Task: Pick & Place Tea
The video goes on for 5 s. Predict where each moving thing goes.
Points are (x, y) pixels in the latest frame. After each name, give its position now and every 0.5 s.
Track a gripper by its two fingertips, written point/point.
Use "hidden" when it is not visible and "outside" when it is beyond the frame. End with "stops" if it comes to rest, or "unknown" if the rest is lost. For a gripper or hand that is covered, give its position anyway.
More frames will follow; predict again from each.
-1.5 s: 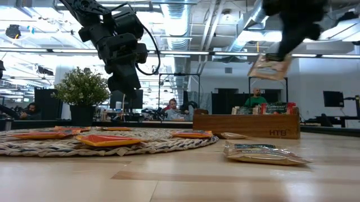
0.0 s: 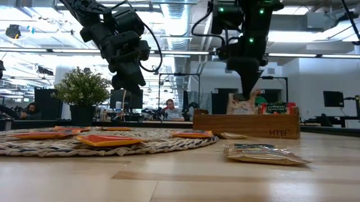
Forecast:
tan tea packet: (242, 106) (243, 108) (245, 110) (244, 111) (243, 112) (244, 118) stops
robot's left gripper: (142, 95)/(145, 85) (143, 95)/(145, 85) (143, 95)/(145, 85) (143, 95)/(145, 85) (143, 94)/(145, 85) (143, 94)/(145, 85) (143, 95)/(146, 84) (139, 97)/(142, 86) (135, 99)/(134, 90) (136, 97)/(134, 87) (137, 97)/(135, 87)
robot's right gripper: (245, 96)/(245, 96) (245, 102)/(245, 102) (249, 102)/(249, 102) (248, 102)/(248, 102) (245, 103)/(245, 102) (252, 102)/(255, 98) (275, 78)/(270, 77) (252, 49)/(246, 56) (248, 81)/(246, 89) (245, 108)/(245, 112) (266, 158)/(265, 156)

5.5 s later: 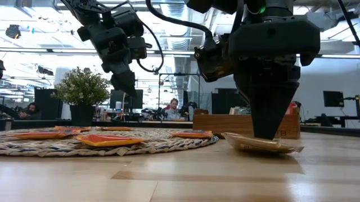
tan tea packet: (261, 144) (268, 113) (245, 27) (233, 45) (225, 64) (234, 87) (246, 98) (246, 104) (246, 110) (247, 116) (247, 117)
robot's left gripper: (136, 96)/(134, 85) (136, 96)/(133, 85) (137, 95)/(133, 85) (137, 95)/(133, 85) (146, 90)/(142, 79) (148, 46)/(143, 32) (141, 33)/(135, 17) (136, 28)/(130, 12) (114, 35)/(106, 18) (106, 42)/(98, 26) (105, 43)/(97, 28)
robot's right gripper: (269, 157)/(269, 157) (269, 112)/(269, 112) (250, 34)/(250, 34) (235, 36)/(235, 36) (232, 65)/(232, 65) (240, 83)/(240, 83) (251, 93)/(251, 93) (249, 94)/(249, 94) (249, 99)/(249, 99) (252, 106)/(252, 106) (252, 106)/(252, 106)

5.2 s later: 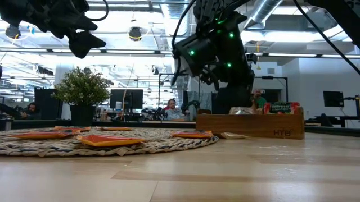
tan tea packet: (232, 136) (232, 136) (232, 136) (232, 136) (232, 136) (232, 136) (232, 136) (232, 136) (231, 136) (230, 134) (232, 125)
robot's right gripper: (247, 104)/(247, 104) (249, 106)/(249, 105) (246, 107)/(249, 99) (237, 88)/(232, 84) (222, 96)/(217, 93) (216, 100)/(209, 100) (210, 103)/(204, 104) (222, 120)/(216, 120) (223, 134)/(218, 133) (222, 137)/(220, 137) (224, 124)/(224, 124)

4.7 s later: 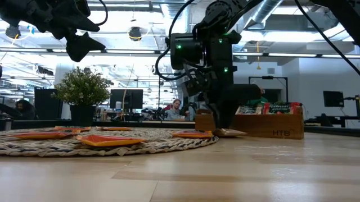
tan tea packet: (229, 133) (234, 120) (238, 107) (241, 101) (243, 105) (244, 109) (246, 111) stops
robot's right gripper: (222, 137)/(221, 137) (222, 100)/(222, 100) (237, 89)/(237, 89) (251, 98)/(251, 98) (250, 99)/(250, 99) (250, 101)/(250, 101) (249, 102)/(249, 102) (250, 104)/(250, 103) stops

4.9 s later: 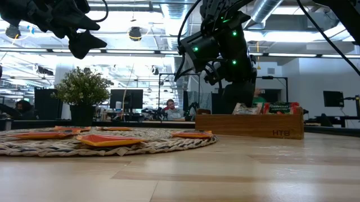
robot's left gripper: (106, 44)/(99, 28) (106, 44)/(99, 28) (106, 44)/(99, 28) (105, 42)/(97, 25) (104, 43)/(98, 24) (106, 45)/(103, 24) (119, 40)/(117, 19) (136, 50)/(137, 30) (146, 63)/(150, 45) (113, 99)/(122, 95) (106, 110)/(114, 111)
robot's right gripper: (250, 106)/(250, 102) (250, 104)/(251, 97) (248, 102)/(249, 95) (230, 46)/(234, 44) (254, 35)/(257, 36) (253, 58)/(254, 63) (260, 33)/(258, 43) (282, 15)/(278, 26) outside/(291, 11) (300, 1)/(294, 12) (300, 1)/(294, 12)

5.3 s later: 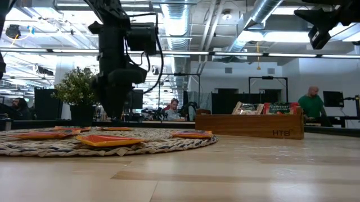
orange tea packet: (115, 129) (116, 129) (117, 128) (118, 128) (119, 127) (121, 123) (122, 127) stops
robot's left gripper: (110, 117)/(117, 118) (108, 127)/(113, 129) (113, 128)/(116, 128) (115, 128)/(116, 128) (115, 126)/(115, 126) (118, 115)/(118, 115) (122, 101)/(122, 101) (121, 103)/(121, 103) (122, 104)/(124, 103) (114, 114)/(122, 113) (114, 122)/(121, 122)

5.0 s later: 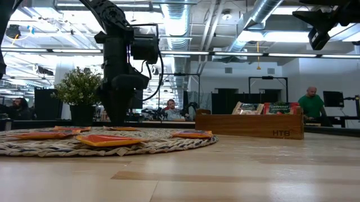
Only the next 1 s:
robot's left gripper: (114, 122)/(121, 122) (112, 133)/(116, 135) (114, 132)/(116, 132)

